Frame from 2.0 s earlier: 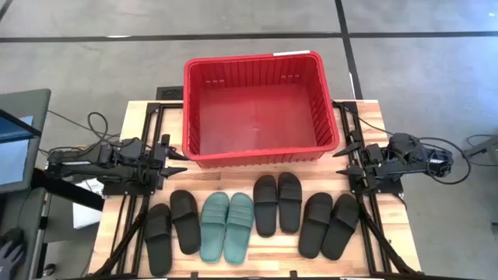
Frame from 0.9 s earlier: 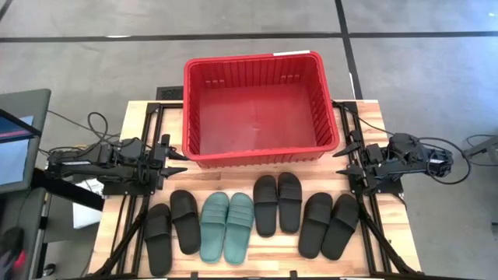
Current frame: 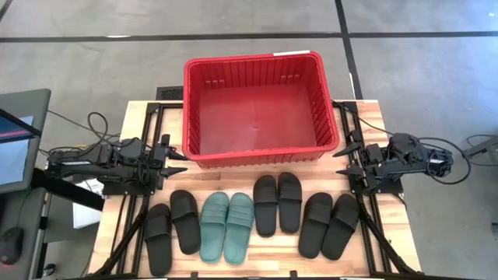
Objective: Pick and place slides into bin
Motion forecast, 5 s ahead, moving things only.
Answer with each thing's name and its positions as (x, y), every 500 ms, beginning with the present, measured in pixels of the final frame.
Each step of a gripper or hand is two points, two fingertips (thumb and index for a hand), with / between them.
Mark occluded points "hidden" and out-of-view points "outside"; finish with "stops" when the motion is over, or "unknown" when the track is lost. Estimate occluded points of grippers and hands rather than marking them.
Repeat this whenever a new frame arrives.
robot's left gripper: (190, 160)/(189, 169) (191, 160)/(190, 168) (191, 154)/(190, 158) (190, 149)/(188, 151) (192, 160)/(189, 161) (199, 180)/(194, 183) (197, 189)/(191, 192) (209, 190)/(204, 195) (211, 210)/(210, 217) (192, 215)/(192, 221) (195, 210)/(195, 216)
robot's right gripper: (336, 172)/(332, 158) (336, 172)/(332, 158) (335, 170)/(331, 155) (344, 155)/(337, 145) (357, 128)/(347, 125) (332, 133)/(326, 130) (333, 145)/(323, 143) (344, 156)/(326, 149) (340, 161)/(328, 144) (343, 149)/(336, 130) (320, 151)/(317, 134)

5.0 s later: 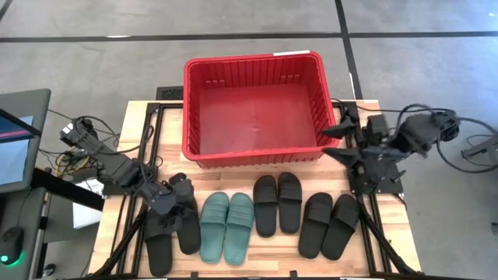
robot's left gripper: (195, 210)/(195, 216) (205, 201)/(205, 207) (221, 214)/(221, 221) (206, 211)/(206, 218) (205, 206)/(204, 213) (209, 197)/(210, 204) (212, 211)/(212, 218) (205, 216)/(205, 223) (212, 219)/(211, 226) (214, 217)/(214, 224) (215, 211)/(216, 221)
robot's right gripper: (320, 151)/(317, 134) (306, 170)/(308, 153) (320, 187)/(321, 169) (317, 186)/(320, 170) (316, 186)/(320, 171) (313, 182)/(317, 167) (312, 181)/(316, 166) (312, 182)/(316, 167) (313, 183)/(316, 168) (315, 189)/(317, 174) (315, 190)/(317, 174)

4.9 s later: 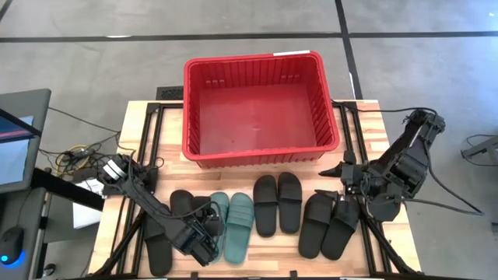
teal slide sandal: (213, 227) (213, 227) (213, 227) (214, 231) (219, 225) (230, 197) (224, 129) (219, 98) (219, 89) (217, 101) (215, 105)
gloved human hand: outside outside outside outside outside outside outside outside (192, 278)/(186, 268) (192, 274)/(189, 260) (190, 270)/(186, 256)
robot's left gripper: (215, 212)/(215, 222) (215, 210)/(215, 221) (215, 210)/(216, 216) (216, 213)/(216, 213) (215, 205)/(215, 205) (235, 172)/(235, 172) (224, 101)/(224, 101) (216, 76)/(216, 76) (223, 82)/(223, 82) (217, 95)/(217, 95) (214, 96)/(214, 96)
robot's right gripper: (315, 190)/(317, 175) (314, 189)/(317, 173) (315, 188)/(317, 173) (316, 187)/(319, 171) (317, 186)/(319, 170) (315, 186)/(318, 170) (303, 176)/(307, 161) (297, 167)/(302, 151) (294, 159)/(299, 144) (293, 155)/(298, 140) (292, 151)/(298, 137)

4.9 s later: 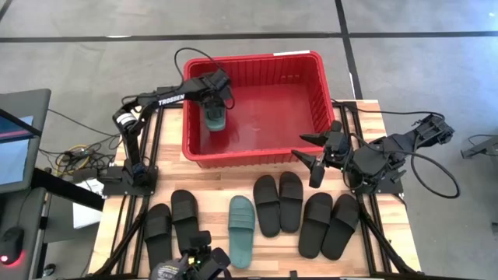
robot's left gripper: (215, 96)/(215, 96) (210, 99)/(210, 101) (211, 96)/(211, 103) (213, 98)/(213, 106) (215, 97)/(217, 106) (214, 118)/(216, 128) (229, 168)/(230, 179) (231, 204)/(232, 215) (239, 224)/(238, 235) (242, 223)/(240, 232) (236, 213)/(236, 218)
robot's right gripper: (292, 151)/(298, 137) (291, 150)/(298, 136) (291, 149)/(298, 135) (291, 150)/(298, 136) (291, 154)/(296, 139) (290, 159)/(294, 143) (296, 166)/(298, 149) (297, 190)/(296, 173) (294, 191)/(293, 174) (297, 197)/(296, 179) (298, 199)/(297, 181)

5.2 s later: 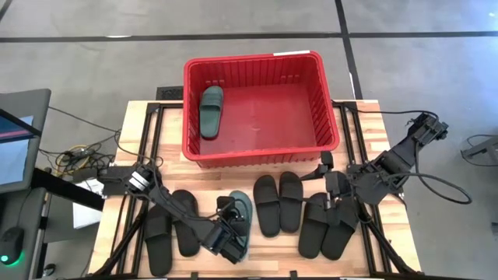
teal slide sandal: (239, 226) (244, 219) (243, 181) (234, 124) (235, 99) (237, 95) (238, 99) (238, 106) (236, 107) stops
gloved human hand: outside outside outside outside (207, 278)/(203, 270) (208, 275)/(205, 264) (210, 269)/(209, 255) (213, 268)/(212, 253) (210, 265)/(208, 251) (207, 266)/(205, 250) (206, 267)/(203, 252)
robot's left gripper: (236, 215)/(236, 215) (241, 209)/(241, 209) (242, 163)/(242, 163) (226, 100)/(226, 100) (234, 80)/(234, 80) (237, 82)/(237, 82) (238, 90)/(238, 90) (237, 99)/(237, 99) (232, 97)/(232, 97) (228, 98)/(228, 98) (229, 98)/(229, 101)
robot's right gripper: (298, 199)/(297, 181) (300, 198)/(298, 180) (304, 191)/(303, 173) (304, 157)/(305, 140) (299, 137)/(303, 121) (298, 125)/(304, 111) (295, 118)/(302, 106) (290, 120)/(297, 108) stops

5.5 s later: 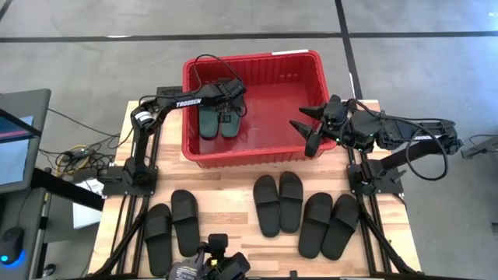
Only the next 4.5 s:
robot's left gripper: (225, 97)/(225, 103) (225, 93)/(226, 99) (228, 95)/(229, 101) (227, 98)/(228, 104) (230, 101)/(232, 108) (231, 100)/(232, 107) (228, 94)/(230, 101) (234, 104)/(234, 111) stops
robot's right gripper: (290, 121)/(297, 109) (289, 124)/(296, 112) (289, 130)/(295, 117) (289, 134)/(295, 120) (290, 134)/(295, 121) (290, 135)/(295, 122) (290, 139)/(295, 126) (290, 139)/(295, 126) (286, 142)/(292, 129) (284, 143)/(289, 130)

